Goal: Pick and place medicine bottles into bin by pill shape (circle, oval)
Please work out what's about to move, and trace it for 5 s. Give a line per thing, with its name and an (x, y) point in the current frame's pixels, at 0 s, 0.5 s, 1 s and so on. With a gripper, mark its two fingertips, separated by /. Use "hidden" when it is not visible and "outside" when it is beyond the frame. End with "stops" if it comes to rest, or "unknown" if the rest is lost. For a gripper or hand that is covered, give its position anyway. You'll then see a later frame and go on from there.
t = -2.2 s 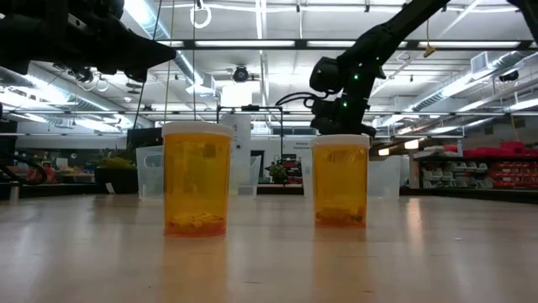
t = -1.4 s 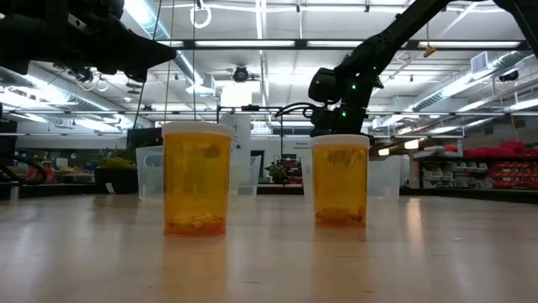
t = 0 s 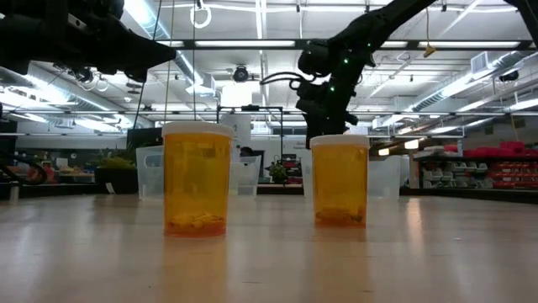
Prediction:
amber pill bottle with white cap: (340, 181) (340, 181) (340, 181) (340, 181) (340, 181) (339, 181) (339, 181) (338, 181) (340, 154) (342, 127) (346, 113)
robot's right gripper: (307, 148)/(322, 149) (292, 138)/(306, 142) (283, 121)/(296, 130) (300, 88)/(309, 107) (306, 76)/(314, 100) (309, 128)/(315, 141) (321, 160)/(323, 163) (326, 163)/(329, 165) (334, 148)/(336, 148) (337, 115)/(344, 113) (336, 108)/(346, 105)

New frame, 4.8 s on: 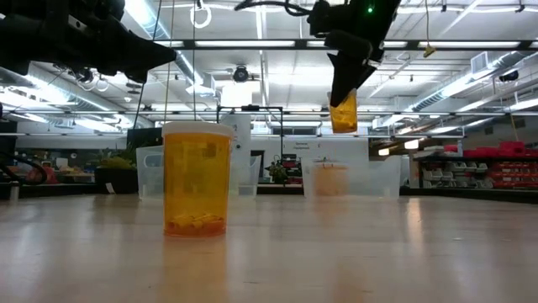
amber pill bottle with white cap: (343, 110) (351, 120) (368, 138) (373, 163) (376, 178) stops
robot's right gripper: (334, 106)/(342, 103) (342, 118)/(354, 113) (357, 136)/(371, 131) (362, 170)/(378, 167) (363, 176)/(379, 173) (362, 177)/(380, 175) (352, 158)/(370, 157) (326, 136)/(343, 138) (311, 121)/(328, 126) (288, 91)/(305, 104) (266, 106)/(284, 123)

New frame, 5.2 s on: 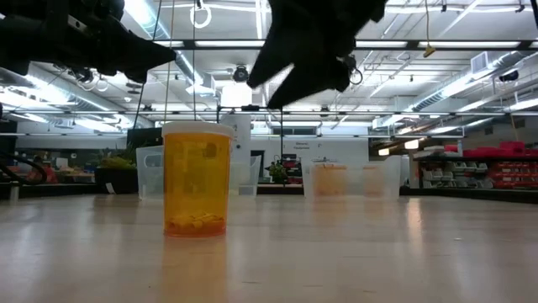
amber pill bottle with white cap: (197, 178) (197, 178) (197, 178) (197, 178) (197, 178) (197, 178) (213, 166) (251, 135) (288, 104) (327, 90) (351, 109)
robot's right gripper: (252, 87)/(271, 110) (144, 30)/(179, 68) (149, 77)/(182, 100) (156, 97)/(190, 117) (175, 133)/(206, 148) (181, 144)/(208, 155) (189, 116)/(212, 128) (255, 87)/(271, 93) (281, 74)/(295, 76) (321, 88)/(333, 86) (341, 97)/(357, 98)

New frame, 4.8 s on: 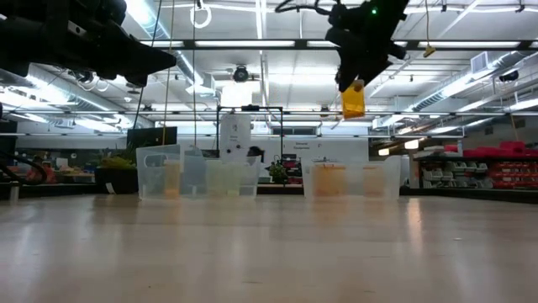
amber pill bottle with white cap: (352, 98) (348, 127) (352, 149) (356, 173) (359, 178) stops
robot's right gripper: (341, 91)/(356, 92) (337, 120)/(353, 119) (336, 137)/(353, 136) (342, 165)/(360, 165) (346, 170)/(364, 170) (345, 170)/(364, 170) (349, 124)/(368, 129) (367, 86)/(382, 95) (378, 82)/(381, 97) (394, 77)/(392, 85) (403, 73)/(401, 76)

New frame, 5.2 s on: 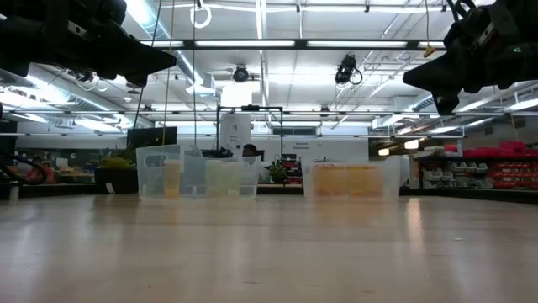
robot's left gripper: (176, 60)/(174, 59) (175, 60)/(175, 59) (175, 60)/(174, 59) (176, 60)/(174, 59) (153, 72)/(152, 71) (137, 86)/(135, 85) (128, 97)/(125, 97) (125, 76)/(122, 76) stops
robot's right gripper: (404, 78)/(402, 81) (405, 94)/(404, 97) (410, 97)/(408, 100) (411, 105)/(410, 107) stops

